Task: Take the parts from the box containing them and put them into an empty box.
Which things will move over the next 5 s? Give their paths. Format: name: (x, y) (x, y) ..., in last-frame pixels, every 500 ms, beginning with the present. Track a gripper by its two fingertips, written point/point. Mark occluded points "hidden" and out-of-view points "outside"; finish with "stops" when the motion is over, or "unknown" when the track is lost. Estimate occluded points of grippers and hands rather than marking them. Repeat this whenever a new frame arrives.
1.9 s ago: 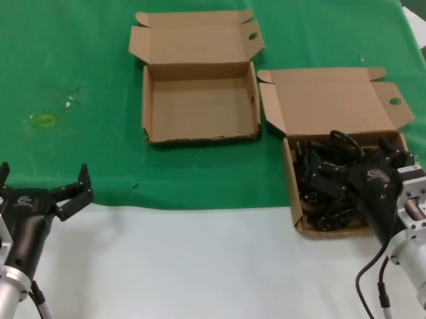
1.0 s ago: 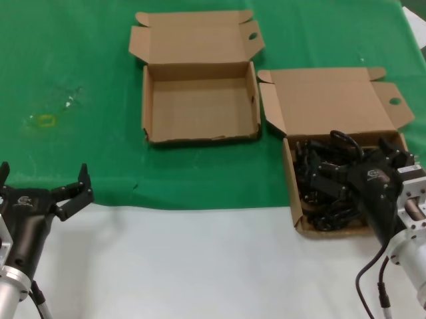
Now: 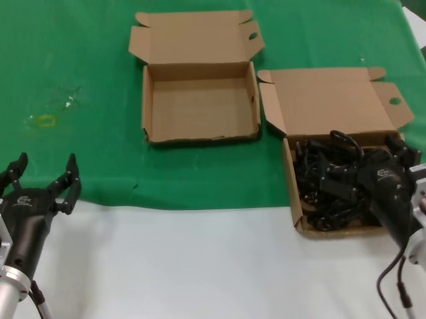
black bundled power cord: (341, 166) (341, 166) (341, 166) (341, 166) (341, 166) (341, 166) (341, 166) (341, 166) (341, 166) (342, 168) (345, 157)
robot's left gripper: (18, 163)/(70, 162) (34, 159)/(57, 158) (41, 158)/(50, 158) stops
robot's right gripper: (322, 156)/(386, 138) (309, 185)/(358, 144) (340, 205)/(363, 143) (375, 208)/(367, 142) (361, 206)/(335, 144) (368, 205)/(335, 149) (366, 197)/(334, 142) (361, 198)/(332, 147) (352, 191)/(334, 158) (346, 182)/(336, 165) (346, 161)/(342, 153)

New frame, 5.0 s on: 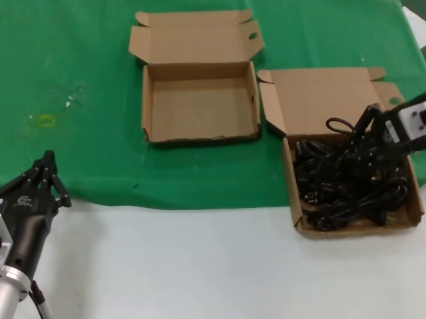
black bundled power cord: (345, 157) (339, 127) (290, 111) (245, 96) (215, 79) (197, 78) (193, 87) (196, 110) (198, 119) stops
robot's left gripper: (43, 158)/(48, 158) (43, 158)/(48, 158) (43, 158)/(48, 158) (43, 158)/(48, 158) (43, 158)/(48, 158) (43, 158)/(48, 158) (43, 158)/(48, 158) (43, 158)/(48, 158) (43, 158)/(48, 158) (37, 158)/(54, 158) (26, 161)/(64, 160)
robot's right gripper: (346, 161)/(342, 153) (339, 133)/(336, 125) (292, 117)/(289, 109) (242, 101)/(240, 93) (213, 85)/(211, 77) (196, 79)/(195, 71) (187, 95)/(186, 88) (195, 96)/(193, 85) (198, 99)/(193, 74) (181, 131)/(179, 83) (157, 161)/(171, 104)

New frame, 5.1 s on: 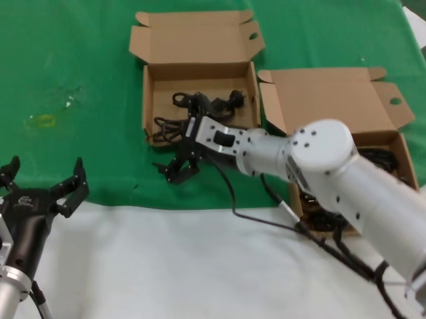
robot's left gripper: (22, 162)/(67, 161) (8, 167)/(77, 165) (3, 169)/(80, 167) stops
robot's right gripper: (155, 163)/(174, 106) (170, 163)/(209, 115) (221, 157)/(273, 124) (297, 154)/(360, 138) (315, 154)/(380, 141) stops

